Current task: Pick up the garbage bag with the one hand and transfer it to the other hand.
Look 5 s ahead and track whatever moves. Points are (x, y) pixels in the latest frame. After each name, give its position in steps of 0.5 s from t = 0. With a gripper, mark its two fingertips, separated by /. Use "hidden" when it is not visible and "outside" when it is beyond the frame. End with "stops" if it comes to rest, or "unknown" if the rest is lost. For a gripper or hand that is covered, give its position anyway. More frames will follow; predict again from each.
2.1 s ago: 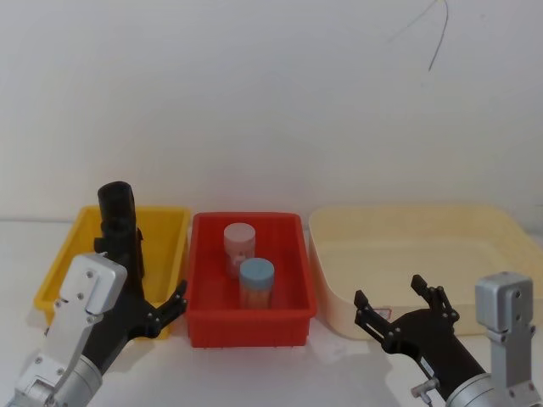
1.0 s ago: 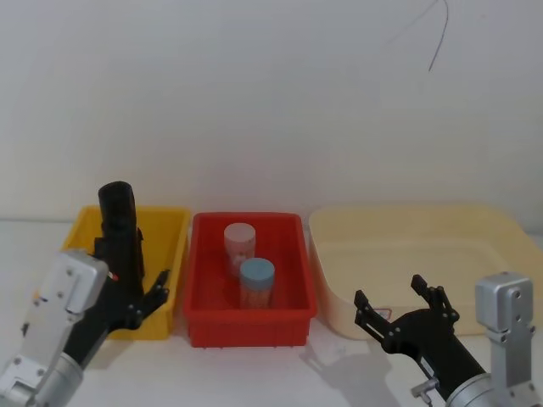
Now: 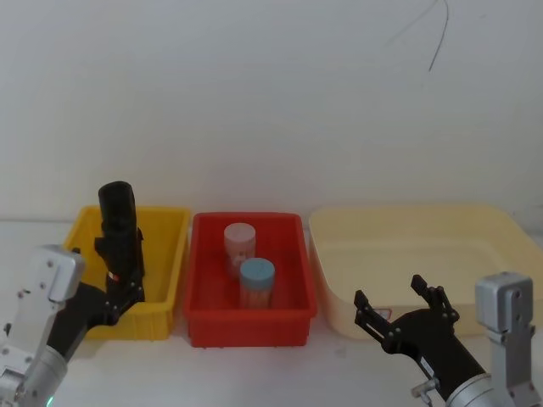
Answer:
black garbage bag roll: (122, 268) (122, 268) (123, 266) (123, 263) (135, 210) (186, 187) (256, 189) (326, 207) (361, 222) (366, 224) (370, 226)
robot's left gripper: (80, 250)/(138, 272) (82, 231)/(137, 250) (109, 229)/(145, 241) (118, 220)/(143, 228) (131, 169)/(152, 177) (187, 140)/(207, 151) (263, 144)/(281, 156) (343, 165)/(359, 177) (373, 178)/(389, 190) (379, 181)/(394, 192) (381, 181)/(396, 193)
robot's right gripper: (356, 299)/(411, 283) (356, 299)/(411, 283) (356, 299)/(411, 283) (356, 299)/(411, 283) (356, 299)/(411, 283) (356, 299)/(411, 283) (356, 299)/(411, 283) (356, 299)/(411, 283) (356, 299)/(411, 283) (356, 298)/(410, 282) (350, 287)/(403, 269)

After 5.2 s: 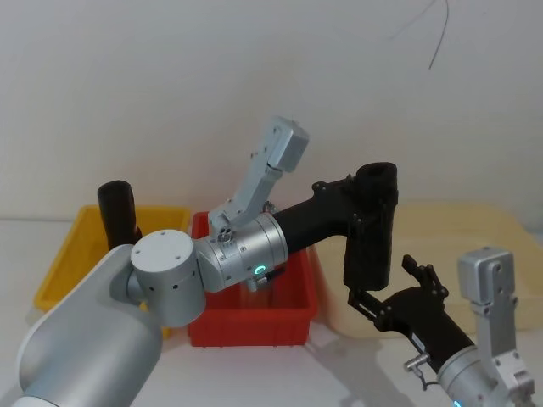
black garbage bag roll: (372, 226) (372, 226) (372, 226) (375, 223) (392, 217) (440, 217) (461, 253) hidden hidden hidden (404, 266)
robot's left gripper: (381, 182)/(396, 193) (381, 182)/(397, 194) (381, 182)/(397, 194) (379, 179)/(401, 196) (370, 173)/(410, 204) (369, 172)/(410, 204) (368, 172)/(409, 203) (329, 158)/(373, 185) (262, 145)/(311, 168) (188, 136)/(242, 156) (99, 129)/(161, 146)
robot's right gripper: (349, 280)/(401, 262) (342, 264)/(389, 247) (345, 252)/(371, 243) (344, 248)/(370, 239) (361, 243)/(387, 235) (418, 232)/(444, 227) (443, 224)/(483, 215) (416, 202)/(464, 185) (362, 195)/(409, 171) (312, 227)/(356, 199) (273, 255)/(314, 222)

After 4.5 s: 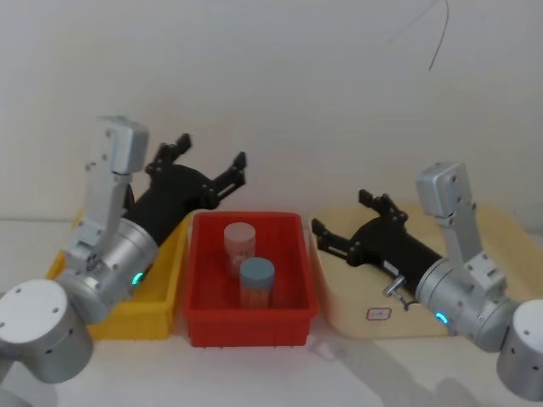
toothpick jar with blue lid: (257, 285) (257, 285) (257, 285) (257, 285) (257, 285) (257, 285) (257, 284) (258, 283) (279, 247) (305, 203) (345, 232)
robot's left gripper: (188, 136)/(242, 156) (99, 129)/(161, 146) outside/(68, 139) outside/(6, 134) outside outside stops
robot's right gripper: (312, 227)/(356, 199) (273, 255)/(314, 222) (253, 271)/(290, 238) (261, 274)/(296, 244) (254, 284)/(287, 255) (240, 288)/(273, 258) (236, 287)/(269, 258) (239, 280)/(262, 260) (248, 252)/(271, 232) (290, 193)/(316, 174) (354, 187)/(382, 169)

